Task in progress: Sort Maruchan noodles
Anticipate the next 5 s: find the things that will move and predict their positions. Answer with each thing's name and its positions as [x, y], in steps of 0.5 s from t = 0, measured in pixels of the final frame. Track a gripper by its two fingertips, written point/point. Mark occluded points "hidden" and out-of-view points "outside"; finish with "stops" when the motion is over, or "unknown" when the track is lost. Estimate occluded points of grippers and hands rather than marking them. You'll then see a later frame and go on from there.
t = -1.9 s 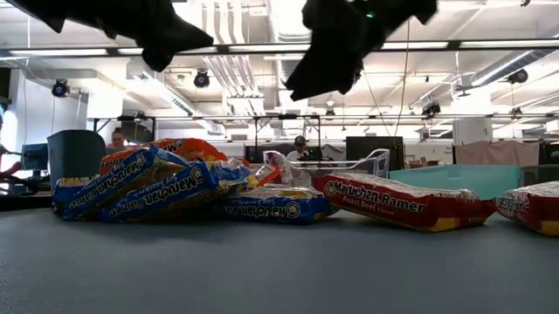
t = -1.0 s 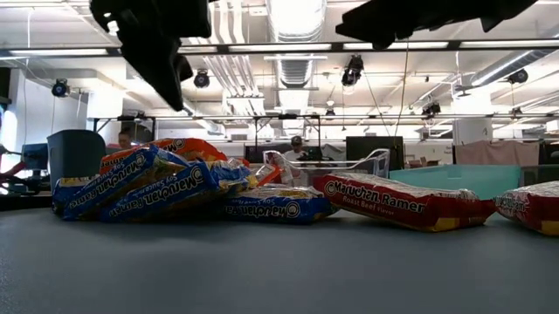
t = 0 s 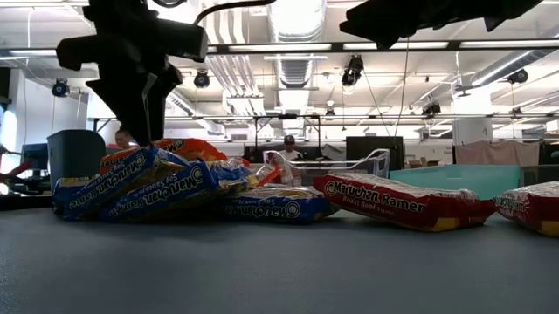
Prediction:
robot's left gripper: [157, 142]/[145, 145] [159, 151]/[152, 161] [159, 153]/[158, 155] [180, 99]/[180, 99] [148, 121]/[143, 119] [160, 139]/[155, 143] [157, 146]/[153, 152] [157, 152]/[154, 158] [157, 153]/[157, 154] [171, 113]/[171, 113] [198, 105]/[198, 105]

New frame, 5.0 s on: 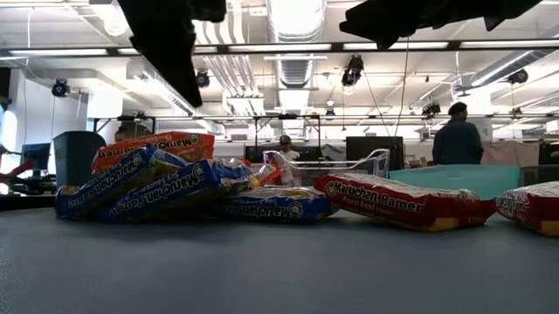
orange ramen packet: [154, 154] [154, 154] [151, 159] [153, 147] [159, 123] [164, 100] [156, 85] [158, 109] [161, 133] [164, 157] hidden
robot's left gripper: [198, 105]/[198, 105] [203, 124]/[206, 128] [194, 144]/[199, 151] [187, 156]/[191, 161] [191, 145]/[192, 145] [199, 74]/[199, 74] [185, 67]/[185, 67] [183, 95]/[183, 95] [178, 112]/[178, 112] [181, 146]/[182, 145] [185, 149]/[188, 149]

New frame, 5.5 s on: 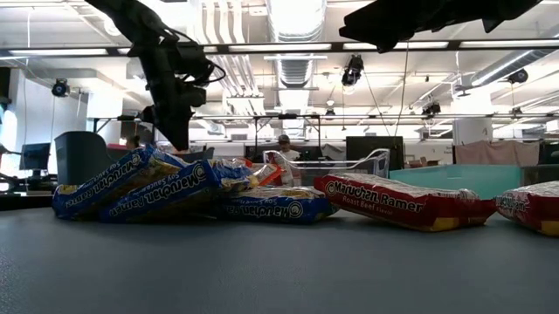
robot's left gripper: [180, 151]/[184, 150] [172, 156]/[177, 156] [181, 146]/[186, 144] [220, 80]/[219, 74] [219, 64]/[216, 58] [210, 49]/[204, 45] [199, 47]/[192, 44] [200, 53]/[193, 49] [200, 56]/[194, 51] [220, 40]/[214, 38] [241, 41]/[239, 44]
robot's right gripper: [343, 22]/[338, 32] [343, 22]/[338, 32] [343, 20]/[338, 33] [333, 59]/[335, 81] [384, 121]/[398, 133] [325, 130]/[333, 138] [294, 148]/[302, 152] [294, 177]/[302, 181] [292, 187]/[301, 195] [287, 198]/[288, 199] [291, 140]/[291, 140]

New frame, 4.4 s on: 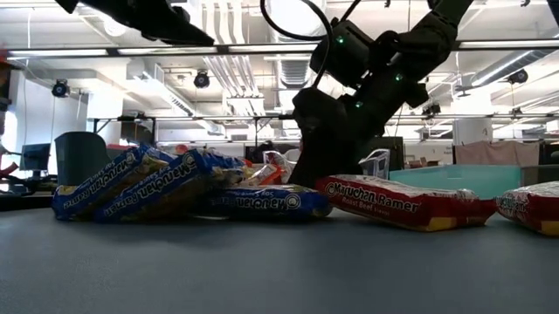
blue ramen packet: [262, 202] [263, 202] [265, 201] [265, 201] [265, 201] [264, 200] [261, 200] [262, 189] [264, 187] [306, 163] [358, 133]
blue ramen packet: [170, 187] [171, 190] [172, 192] [172, 192] [172, 192] [172, 192] [169, 192] [168, 192] [166, 192] [166, 196] [168, 202]
robot's left gripper: [214, 42]/[208, 40] [239, 39]/[237, 41] [249, 55]/[246, 60] [246, 138]/[246, 138] [251, 190]/[251, 190] [245, 200]/[245, 200] [244, 199]/[244, 199] [249, 183]/[249, 183] [256, 171]/[256, 171] [249, 64]/[249, 64] [238, 28]/[238, 28]
robot's right gripper: [288, 200]/[292, 204] [287, 154]/[287, 154] [307, 109]/[307, 109] [322, 139]/[323, 139] [320, 161]/[337, 175] [292, 178]/[319, 202] [278, 195]/[297, 213] [274, 166]/[288, 182] [276, 167]/[283, 176] [298, 135]/[305, 145] [364, 87]/[370, 94]

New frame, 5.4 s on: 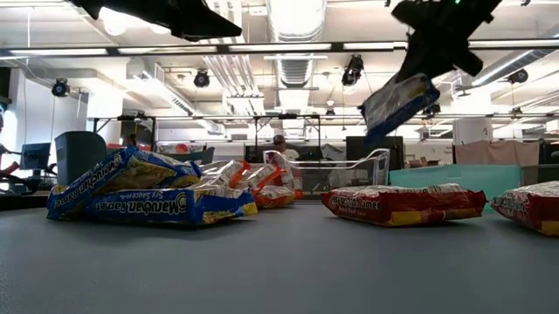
blue ramen packet: [399, 108] [442, 122] [445, 145] [437, 156] [434, 145] [435, 140] [438, 159] [438, 167] [436, 172] [427, 170] [422, 168]
robot's right gripper: [398, 85]/[404, 89] [438, 103]/[445, 102] [440, 129]/[447, 128] [434, 140]/[441, 139] [432, 123]/[439, 122] [437, 121]/[444, 120] [442, 142]/[449, 140] [444, 154]/[452, 151] [435, 151]/[447, 149] [417, 138]/[428, 136] [391, 103]/[403, 105]

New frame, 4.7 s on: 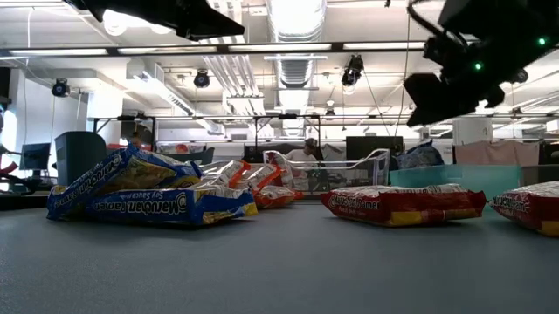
robot's left gripper: [243, 32]/[243, 32] [241, 41]/[241, 41] [230, 74]/[230, 74] [232, 76]/[232, 76] [241, 78]/[241, 78] [240, 76]/[240, 76] [243, 66]/[243, 66] [272, 28]/[272, 28] [314, 91]/[314, 91] [351, 153]/[351, 153] [345, 194]/[345, 194]
robot's right gripper: [408, 126]/[420, 125] [386, 96]/[398, 99] [361, 100]/[369, 106] [346, 83]/[353, 95] [341, 53]/[347, 71] [364, 99]/[361, 103] [393, 118]/[394, 123] [436, 112]/[450, 129] [433, 169]/[455, 184] [417, 181]/[439, 194] [391, 176]/[414, 192]

